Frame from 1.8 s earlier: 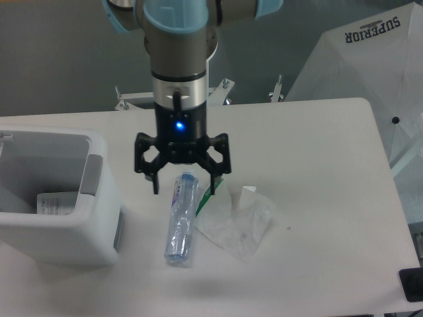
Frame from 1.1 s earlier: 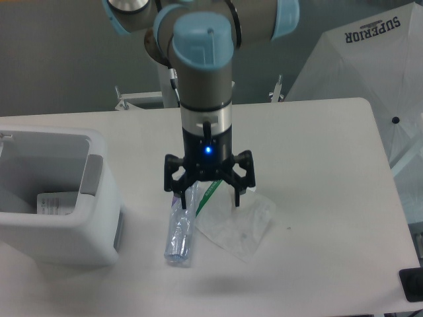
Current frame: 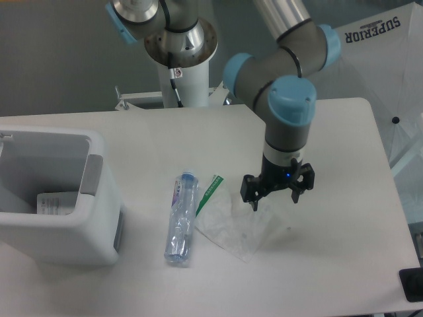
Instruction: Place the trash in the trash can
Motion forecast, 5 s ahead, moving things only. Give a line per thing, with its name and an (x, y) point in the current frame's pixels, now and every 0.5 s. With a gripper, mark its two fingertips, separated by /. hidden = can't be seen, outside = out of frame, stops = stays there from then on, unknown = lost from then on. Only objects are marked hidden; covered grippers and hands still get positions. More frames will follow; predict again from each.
white plastic bag with green strip: (234, 220) (234, 220) (234, 220) (234, 220) (227, 220) (227, 221) (274, 242) (271, 238) (157, 204) (34, 153) (30, 148)
gripper: (295, 199)/(258, 208) (294, 207)/(258, 210) (289, 211)/(255, 213) (280, 213)/(257, 215) (269, 213)/(258, 214) (263, 208)/(263, 208) (280, 201)/(280, 201) (278, 181)/(278, 181) (194, 130)/(194, 130) (44, 85)/(44, 85) (32, 74)/(32, 74)

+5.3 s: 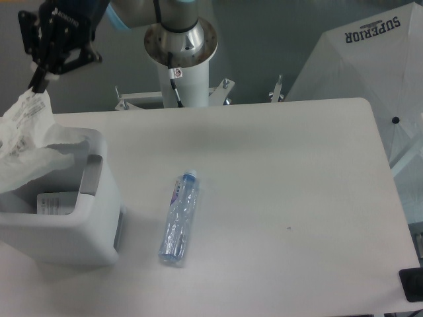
white plastic bag with green strip: (28, 145) (32, 164) (49, 186) (62, 201) stops
gripper: (34, 90)/(34, 90) (27, 114)/(27, 114) (52, 131)/(12, 104) (167, 166)/(116, 146) (244, 222)/(199, 220) (237, 240)/(194, 240) (220, 249)/(180, 248) (200, 255)/(161, 251) (197, 253)/(159, 249) (192, 255)/(155, 250) (192, 255)/(155, 251)

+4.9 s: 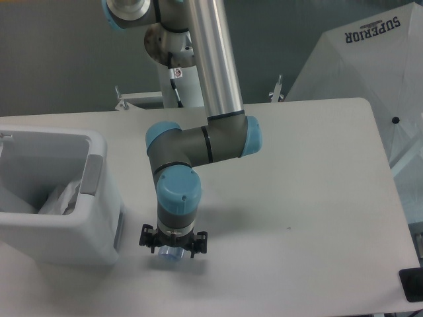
clear plastic bottle: (179, 218) (180, 217) (180, 217) (180, 217) (177, 217) (180, 217) (187, 217) (194, 216) (237, 217) (204, 190) (105, 164)
gripper: (192, 255)/(155, 250) (190, 256)/(154, 252) (189, 255)/(155, 251) (188, 255)/(156, 251) (182, 255)/(156, 251) (181, 253)/(156, 250) (186, 248)/(162, 246) (200, 244)/(175, 242) (265, 239)/(231, 244) (253, 189)/(210, 197) (130, 174)/(80, 174)

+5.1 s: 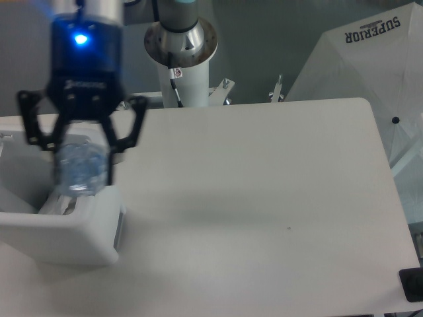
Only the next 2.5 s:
white plastic bag with green strip: (62, 201) (62, 201) (62, 201) (60, 202) (52, 206) (52, 206)
clear plastic bottle: (83, 158) (24, 180) (19, 180) (34, 182) (66, 181) (69, 182)
gripper: (104, 179)/(54, 178) (36, 201)/outside (24, 203)/outside (39, 207)/outside (51, 198)/outside (107, 200)/(46, 198)

